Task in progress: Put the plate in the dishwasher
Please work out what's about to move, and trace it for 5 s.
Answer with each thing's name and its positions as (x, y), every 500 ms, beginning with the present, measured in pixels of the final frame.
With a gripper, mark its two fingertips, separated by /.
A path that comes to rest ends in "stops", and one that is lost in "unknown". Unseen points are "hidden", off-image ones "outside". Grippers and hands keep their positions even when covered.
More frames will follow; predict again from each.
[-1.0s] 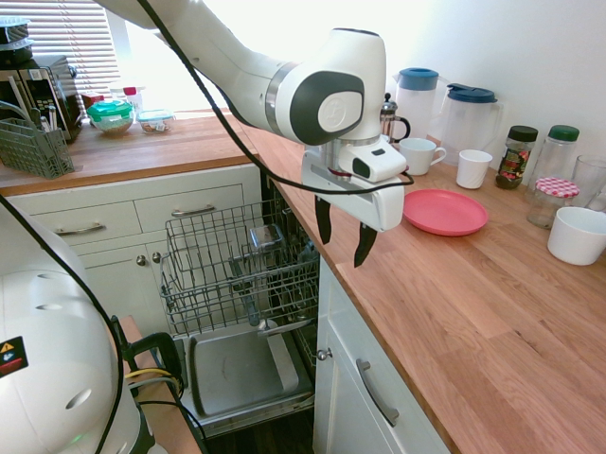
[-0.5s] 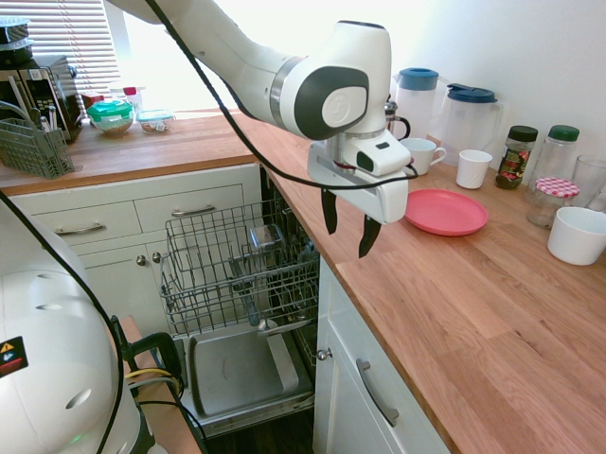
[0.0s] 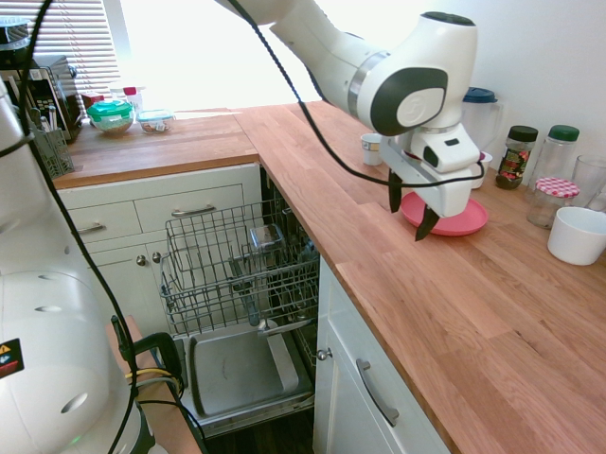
red plate: (443, 212) (443, 212) (443, 212) (443, 212) (439, 209) (435, 205) (415, 168) (379, 131) (332, 122) (313, 126) (273, 132)
gripper: (427, 236)/(404, 209) (461, 239)/(444, 210) (466, 239)/(451, 210) (466, 238)/(454, 213) (463, 237)/(456, 222) (460, 228)/(459, 225) (467, 189)/(467, 189) (410, 121)/(410, 121) (357, 103)/(357, 103) (323, 93)/(323, 93) (234, 91)/(234, 91)

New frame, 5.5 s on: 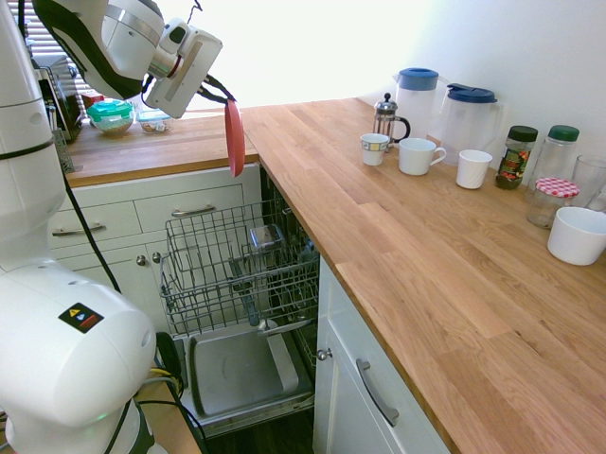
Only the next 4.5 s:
red plate: (235, 138) (232, 170) (230, 202) (230, 211) (231, 219) (227, 227) (221, 232) (222, 241) stops
gripper: (233, 103)/(233, 103) (233, 150)/(233, 150) (229, 170)/(229, 170) (232, 184)/(232, 184) (232, 190)/(232, 190) (226, 195)/(226, 195) (216, 201)/(216, 201) (217, 211)/(217, 211) (216, 211)/(216, 211) (214, 207)/(209, 216)

